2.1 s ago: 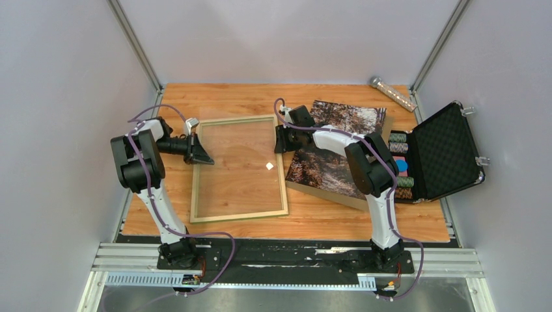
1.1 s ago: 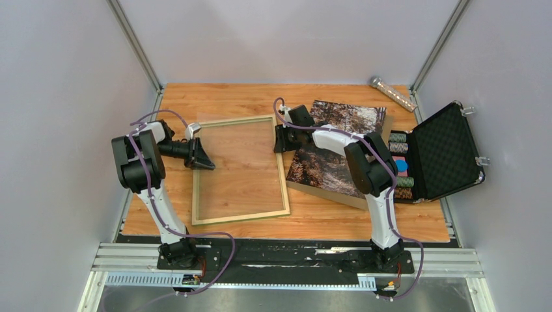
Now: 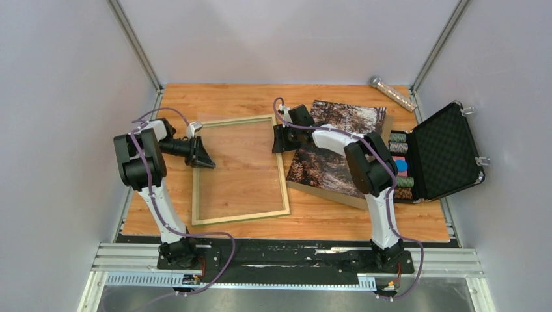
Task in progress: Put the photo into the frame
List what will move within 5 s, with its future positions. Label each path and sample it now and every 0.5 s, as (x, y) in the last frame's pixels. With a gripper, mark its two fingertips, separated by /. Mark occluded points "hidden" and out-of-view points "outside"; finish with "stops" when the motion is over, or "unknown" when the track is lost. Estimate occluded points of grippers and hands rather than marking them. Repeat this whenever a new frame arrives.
robot's right gripper: (273, 152)/(281, 150) (273, 152)/(281, 150) (271, 151)/(282, 149) (272, 149)/(285, 146) (270, 147)/(283, 143) (256, 144)/(269, 138) (238, 155)/(248, 146) (234, 163)/(243, 153) stops

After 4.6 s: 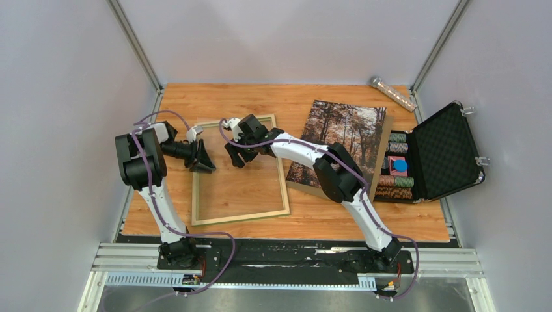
robot's left gripper: (212, 172)/(216, 169) (209, 173)/(217, 168) (205, 173)/(214, 168) (201, 171)/(211, 167) (197, 171)/(208, 167) (191, 168)/(203, 165) (191, 174)/(204, 170) (193, 173)/(206, 170) (193, 160)/(206, 156) (191, 148)/(204, 143) (193, 134)/(206, 128)

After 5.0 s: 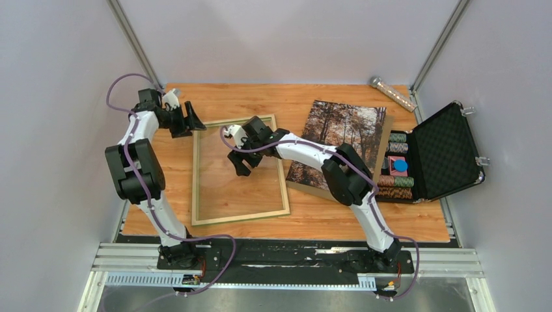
robot's left gripper: (193, 134)/(206, 128) (202, 126)/(214, 120) (204, 119)/(216, 111) (204, 114)/(216, 107) (205, 114)/(216, 108) (198, 121)/(211, 115) (191, 158)/(207, 155) (189, 179)/(205, 178) (183, 185)/(200, 185) (189, 187)/(204, 186) (195, 186)/(201, 185)
robot's right gripper: (239, 174)/(248, 161) (244, 171)/(253, 156) (260, 173)/(270, 160) (270, 166)/(281, 155) (278, 163)/(289, 155) (277, 166)/(288, 158) (273, 175)/(283, 166) (268, 181)/(278, 171) (268, 179)/(278, 168) (270, 180)/(280, 168) (273, 176)/(283, 166)

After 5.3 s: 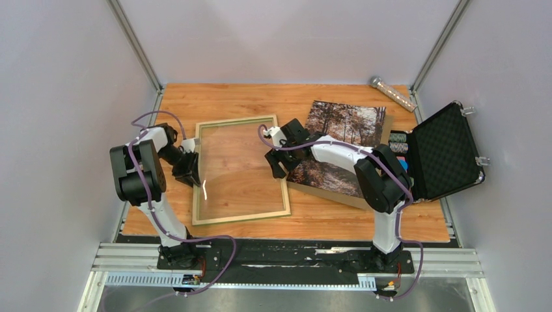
robot's left gripper: (196, 186)/(201, 185) (196, 176)/(196, 176) (192, 175)/(206, 173) (195, 179)/(210, 175) (200, 178)/(203, 177) (199, 175)/(201, 174) (196, 171)/(199, 171) (195, 172)/(201, 171) (191, 174)/(206, 171) (182, 179)/(199, 179) (182, 179)/(199, 180)
robot's right gripper: (275, 176)/(285, 166) (277, 175)/(287, 165) (278, 173)/(290, 163) (276, 171)/(288, 164) (275, 171)/(287, 165) (276, 170)/(286, 165) (278, 170)/(285, 166) (278, 170)/(284, 167) (278, 167)/(282, 166) (278, 165)/(281, 164) (280, 158)/(282, 157)

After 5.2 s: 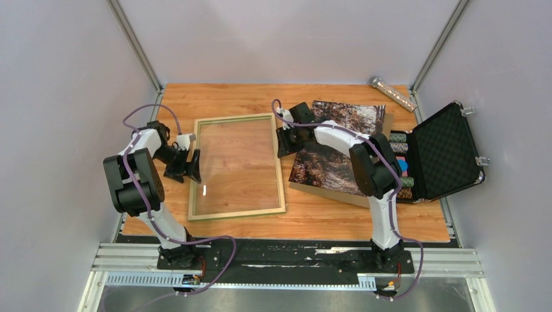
wooden picture frame: (236, 165) (236, 165) (236, 165) (238, 166) (243, 167) (246, 164) (251, 159) stops
clear glass pane: (236, 165) (236, 165) (236, 165) (238, 166) (243, 167) (246, 164) (251, 159) stops
robot's left gripper: (184, 182)/(200, 182) (189, 181)/(205, 180) (191, 179)/(206, 177) (193, 178)/(207, 176) (198, 175)/(211, 172) (203, 173)/(214, 168) (203, 169)/(214, 162) (207, 165)/(216, 157) (206, 165)/(216, 157) (206, 165)/(213, 160) (207, 165)/(211, 162)
robot's right gripper: (279, 156)/(283, 155) (264, 151)/(270, 148) (269, 150)/(278, 146) (276, 152)/(283, 149) (280, 148)/(283, 147) (280, 137)/(283, 137) (284, 129)/(287, 129) (280, 121)/(281, 121) (286, 141)/(297, 139) (284, 147)/(297, 145) (281, 145)/(289, 145)

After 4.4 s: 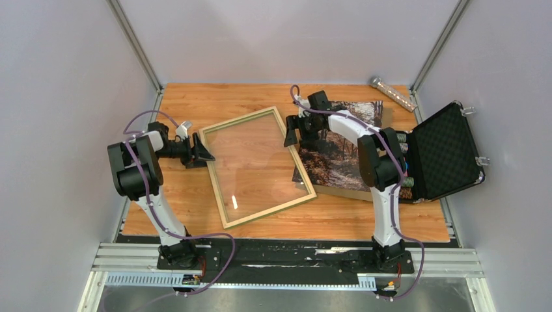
wooden picture frame: (254, 165) (253, 164) (248, 161) (244, 161) (241, 164) (244, 165) (245, 163) (244, 161) (244, 158) (243, 155) (242, 153)
clear glass pane: (254, 165) (253, 164) (248, 161) (244, 161) (241, 164) (244, 165) (245, 163) (244, 161) (244, 158) (243, 155) (242, 153)
robot's left gripper: (206, 165)/(214, 159) (207, 165)/(211, 162) (207, 165)/(211, 162) (210, 163)/(214, 160) (211, 163)/(215, 160) (212, 163)/(215, 160) (212, 162)/(216, 160) (213, 161)/(217, 158) (214, 159)/(219, 155) (215, 154)/(222, 149) (212, 148)/(222, 142)
robot's right gripper: (285, 145)/(299, 143) (281, 147)/(290, 147) (280, 133)/(285, 135) (275, 140)/(275, 141) (269, 140)/(269, 141) (271, 141)/(271, 144) (270, 136)/(269, 140) (267, 133)/(266, 137) (266, 130)/(265, 134) stops

